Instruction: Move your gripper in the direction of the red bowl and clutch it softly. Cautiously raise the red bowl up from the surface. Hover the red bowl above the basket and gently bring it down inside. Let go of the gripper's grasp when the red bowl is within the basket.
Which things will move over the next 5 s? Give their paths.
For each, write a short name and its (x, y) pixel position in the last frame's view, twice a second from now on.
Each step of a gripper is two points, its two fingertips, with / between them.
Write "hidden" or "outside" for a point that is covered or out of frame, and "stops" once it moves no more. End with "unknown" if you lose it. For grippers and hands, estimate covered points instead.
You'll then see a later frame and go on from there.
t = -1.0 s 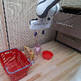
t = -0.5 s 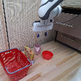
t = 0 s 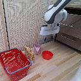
red bowl: (48, 55) (48, 55) (48, 55) (48, 55) (49, 55) (50, 53) (51, 47) (51, 41) (47, 35) (40, 32) (30, 32)
gripper: (52, 39)/(46, 40) (56, 44)/(50, 45) (58, 50)/(51, 51) (58, 55)/(52, 56) (57, 56)/(53, 57) (55, 55)/(54, 55) (56, 49)/(55, 49) (56, 41)/(55, 41) (52, 34)/(52, 34) (45, 32)/(44, 32) (36, 32)/(36, 32)

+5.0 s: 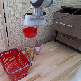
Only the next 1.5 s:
red bowl: (30, 32) (20, 38) (11, 51) (12, 55)
gripper: (36, 32)/(36, 32) (26, 37)/(26, 37) (17, 49)/(17, 49) (17, 54)/(17, 54)

